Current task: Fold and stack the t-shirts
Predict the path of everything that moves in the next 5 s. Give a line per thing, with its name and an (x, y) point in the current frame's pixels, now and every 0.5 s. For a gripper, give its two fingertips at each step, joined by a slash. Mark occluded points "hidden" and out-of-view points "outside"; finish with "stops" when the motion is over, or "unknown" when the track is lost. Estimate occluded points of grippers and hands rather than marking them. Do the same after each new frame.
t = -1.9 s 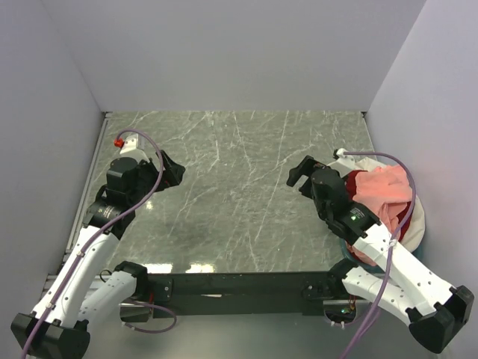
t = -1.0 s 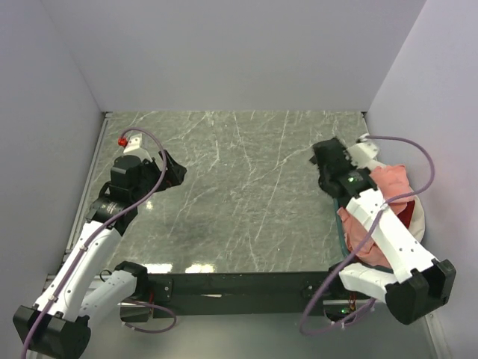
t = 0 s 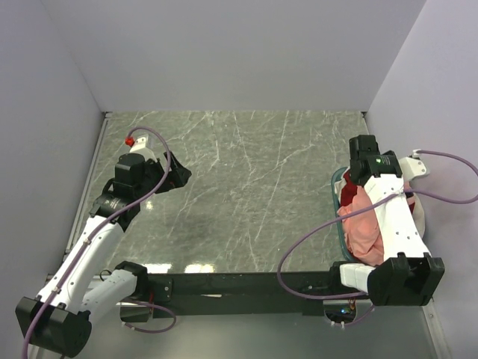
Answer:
salmon pink t-shirt: (376, 212) (376, 212) (376, 212) (373, 208) (337, 160) (292, 156) (248, 171) (237, 174) stops
robot's left gripper: (168, 177)/(190, 172) (168, 179)/(191, 173) (169, 179)/(191, 174) (169, 181)/(190, 176) (169, 168)/(187, 163) (158, 152)/(178, 145) (175, 183)/(191, 175) (182, 179)/(195, 169) (172, 148)/(181, 140) (180, 143)/(181, 142) (179, 144)/(179, 144)
robot's right gripper: (381, 179)/(390, 203) (388, 185)/(397, 209) (380, 198)/(389, 222) (375, 195)/(375, 195) (330, 117)/(330, 117) (262, 97)/(262, 97) (273, 177)/(285, 179) (260, 194)/(271, 196) (262, 181)/(274, 183) (264, 181)/(276, 182) (260, 184)/(268, 185)

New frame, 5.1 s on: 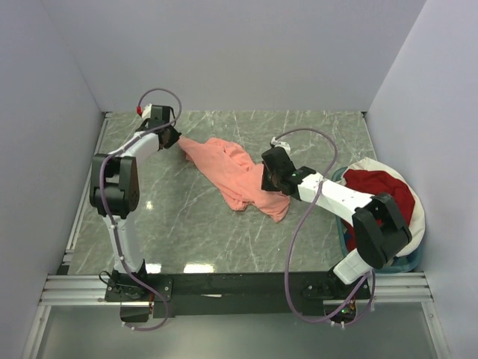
salmon pink t-shirt: (237, 174) (238, 166) (231, 172) (224, 177) (218, 183) (217, 191) (217, 191) (217, 191) (217, 191) (216, 189) (210, 186)
robot's left gripper: (176, 139)/(176, 139) (151, 117)/(151, 117) (110, 75)/(110, 75) (78, 70)/(78, 70) (134, 98)/(135, 97) (129, 139)/(138, 125) (141, 194)/(147, 182) (153, 171)/(158, 163) (155, 164)/(159, 158) (146, 156)/(151, 150) (141, 151)/(145, 145)
robot's right gripper: (265, 183)/(265, 183) (290, 148)/(290, 148) (328, 113)/(328, 113) (351, 99)/(351, 99) (270, 82)/(278, 86) (274, 122)/(284, 128) (272, 179)/(283, 182) (262, 162)/(272, 163) (256, 172)/(266, 172) (258, 165)/(266, 165) (260, 165)/(261, 165)

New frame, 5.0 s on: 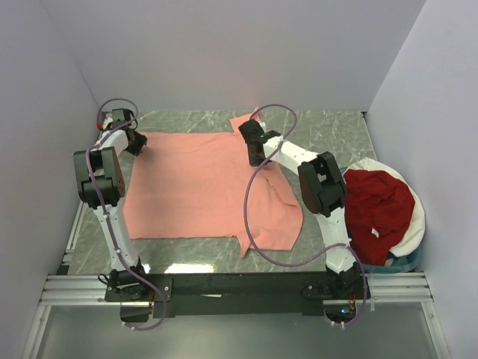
salmon pink t-shirt: (210, 186) (210, 180) (211, 178) (211, 178) (211, 178) (211, 178) (211, 178) (210, 178) (210, 178) (211, 175) (211, 173)
robot's left gripper: (141, 151)/(144, 145) (133, 150)/(136, 145) (134, 150)/(140, 141) (128, 159)/(133, 146) (124, 223)/(127, 208) (129, 235)/(131, 226) (129, 225)/(129, 224) (124, 225)/(124, 224) (123, 225)/(123, 224) (121, 220)/(121, 220) (124, 203)/(125, 202)
robot's right gripper: (260, 164)/(260, 164) (285, 135)/(285, 135) (291, 146)/(300, 148) (276, 178)/(285, 181) (278, 215)/(286, 218) (281, 220)/(290, 224) (281, 223)/(290, 227) (280, 228)/(289, 232) (280, 233)/(281, 233) (283, 215)/(283, 215) (287, 195)/(287, 195)

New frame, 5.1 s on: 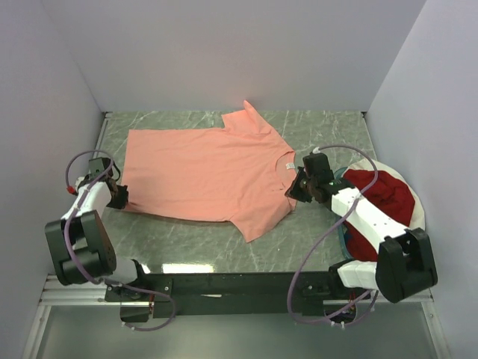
salmon pink t-shirt: (211, 173) (212, 170) (213, 169) (213, 169) (213, 169) (212, 167) (213, 164) (213, 161) stops
robot's left gripper: (125, 202)/(125, 202) (127, 192)/(127, 190) (128, 190)/(129, 188) (130, 193)/(130, 191) (130, 193)/(130, 191) (129, 192)/(130, 190) (127, 190)/(128, 188) (126, 179)/(126, 178) (128, 172)/(129, 171) (132, 174)/(132, 173) (132, 170)/(133, 169)
robot's right gripper: (286, 194)/(286, 194) (287, 178)/(287, 178) (282, 179)/(285, 181) (277, 189)/(282, 191) (277, 190)/(280, 191) (279, 185)/(279, 185) (287, 178)/(287, 178) (289, 174)/(289, 174) (289, 173)/(289, 173) stops

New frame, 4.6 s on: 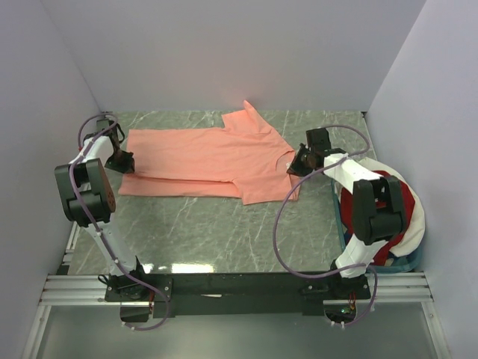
salmon pink t-shirt: (214, 159) (214, 159) (214, 159) (213, 160) (211, 164) (210, 178) (209, 184) stops
robot's left gripper: (132, 173)/(133, 172) (132, 169)/(133, 167) (129, 174)/(135, 160) (145, 183)/(148, 177) (143, 193)/(144, 190) (139, 209)/(140, 205) (139, 211)/(143, 204) (142, 203)/(147, 195) stops
robot's right gripper: (289, 171)/(289, 171) (287, 169)/(287, 169) (284, 164)/(290, 168) (267, 173)/(274, 176) (271, 188)/(277, 190) (273, 207)/(278, 209) (270, 217)/(280, 220) (274, 226)/(284, 229) (283, 221)/(294, 225) (286, 217)/(295, 221) (287, 218)/(292, 220)

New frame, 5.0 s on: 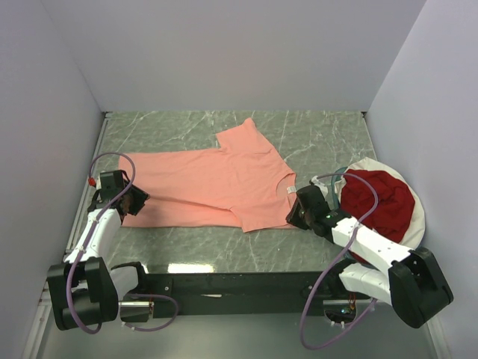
robot's right gripper: (287, 218)/(291, 219) (284, 205)/(284, 205) (280, 174)/(280, 174) (276, 169)/(276, 169) (273, 167)/(281, 172) (256, 197)/(264, 201) (254, 199)/(262, 203) (253, 198)/(259, 201) (253, 196)/(257, 198) (252, 202)/(258, 205) (250, 202)/(252, 202)

